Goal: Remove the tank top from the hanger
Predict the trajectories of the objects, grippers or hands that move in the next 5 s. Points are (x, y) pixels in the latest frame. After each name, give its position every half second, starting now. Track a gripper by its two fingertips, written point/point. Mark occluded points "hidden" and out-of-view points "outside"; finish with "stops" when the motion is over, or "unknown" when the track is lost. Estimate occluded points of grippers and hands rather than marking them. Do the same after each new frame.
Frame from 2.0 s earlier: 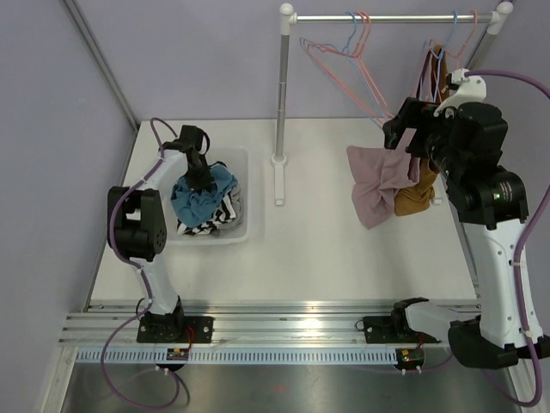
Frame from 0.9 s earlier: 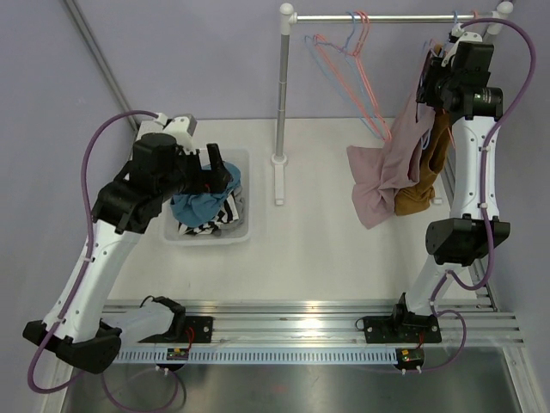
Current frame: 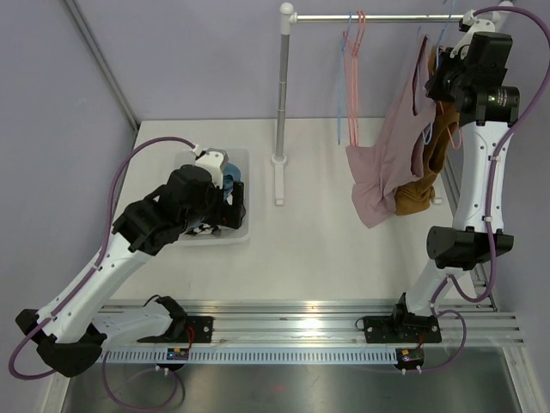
mauve tank top: (389, 150) (389, 155) (380, 185) (373, 207) (364, 210) (339, 206) (322, 216) (308, 232) (302, 240) stops
blue wire hanger: (430, 76) (421, 90) (401, 148) (389, 178) (385, 187) (366, 189) (378, 166) (411, 132) (410, 122) (381, 81) (366, 76)
robot's left gripper: (212, 203)/(244, 211) (235, 176)/(267, 189) (288, 134)/(319, 152) (334, 135)/(362, 158) (346, 141)/(347, 141) (271, 124)/(271, 124) (287, 164)/(287, 164) (283, 196)/(283, 196) (272, 197)/(273, 197) (257, 203)/(285, 213) (268, 216)/(297, 231)
robot's right gripper: (429, 85)/(429, 85) (422, 102)/(422, 102) (404, 161)/(404, 161) (392, 191)/(392, 191) (387, 199)/(387, 199) (379, 218)/(379, 218) (357, 164)/(357, 164) (400, 137)/(400, 137) (403, 138)/(403, 138) (381, 82)/(381, 82) (364, 89)/(364, 89)

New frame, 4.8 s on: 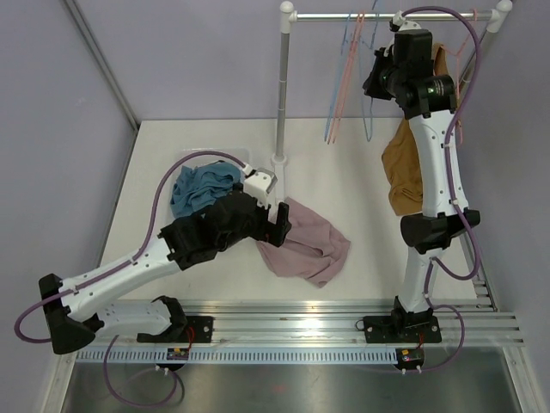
mauve tank top: (302, 240) (302, 240) (302, 241) (306, 244) (287, 210) (213, 172) (203, 195) (203, 193) (203, 191) stops
blue wire hanger: (367, 73) (365, 82) (362, 82) stops
robot's left gripper: (261, 211)/(290, 225) (285, 230)/(311, 245) (291, 247)/(315, 262) (306, 256)/(307, 257) (279, 198)/(280, 198) (196, 158)/(196, 158) (213, 186)/(213, 186) (199, 187)/(226, 181) (190, 174)/(221, 172) (194, 207)/(223, 210) (201, 207)/(229, 213)
robot's right gripper: (367, 86)/(367, 86) (361, 100)/(369, 101) (366, 113)/(401, 116) (380, 149)/(415, 141) (380, 178)/(412, 168) (392, 173)/(428, 171) (395, 156)/(433, 163) (402, 110)/(442, 117) (444, 84)/(483, 93) (440, 89)/(462, 92) (446, 82)/(446, 82)

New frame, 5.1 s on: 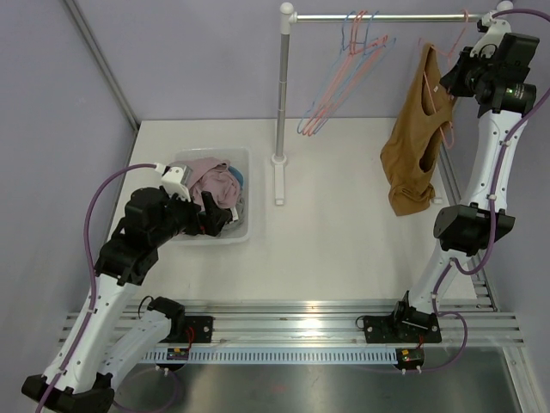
brown tank top: (416, 139) (416, 123) (403, 158) (381, 210) (369, 224) (357, 221) (336, 222) (327, 244) stops
pink wire hanger: (442, 82) (444, 66) (426, 124) (396, 194) (387, 208) (376, 209) (372, 178) (398, 95) (448, 120) (415, 102) (391, 77)
robot's left gripper: (202, 207)/(230, 213) (208, 199)/(236, 206) (268, 144)/(300, 159) (327, 137)/(355, 163) (331, 153)/(351, 173) (313, 158)/(313, 158) (277, 146)/(278, 146) (297, 197)/(298, 198) (279, 196)/(280, 197) (265, 192)/(291, 202) (253, 204)/(283, 217)
robot's right gripper: (444, 81)/(444, 81) (448, 64)/(448, 64) (437, 127)/(437, 127) (397, 197)/(397, 197) (385, 204)/(385, 204) (380, 208)/(380, 208) (366, 205)/(366, 205) (387, 126)/(387, 126) (446, 137)/(446, 137) (415, 103)/(415, 103) (389, 75)/(389, 75)

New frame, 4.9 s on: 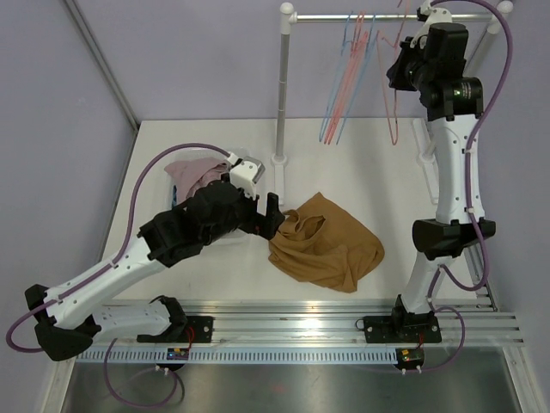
brown tank top: (324, 244) (324, 244) (324, 246) (325, 248) (311, 236) (252, 182) (227, 192) (217, 195) stops
pink wire hanger: (393, 76) (383, 82) (380, 80) (379, 80) (378, 80) (378, 80) (380, 81) stops
robot's left gripper: (253, 202)/(283, 216) (256, 208)/(286, 222) (301, 236)/(326, 253) (326, 256)/(327, 256) (306, 223)/(307, 223) (228, 159)/(228, 159) (198, 171)/(198, 171) (205, 193)/(209, 192) (172, 161)/(204, 152) (119, 198)/(158, 189) (126, 228)/(164, 224)
robot's right gripper: (391, 73)/(391, 73) (376, 87)/(389, 88) (407, 113)/(445, 119) (404, 155)/(442, 156) (400, 168)/(437, 166) (400, 169)/(436, 166) (389, 166)/(423, 163) (380, 173)/(410, 169) (389, 179)/(423, 179) (396, 196)/(432, 198) (402, 205)/(440, 207)

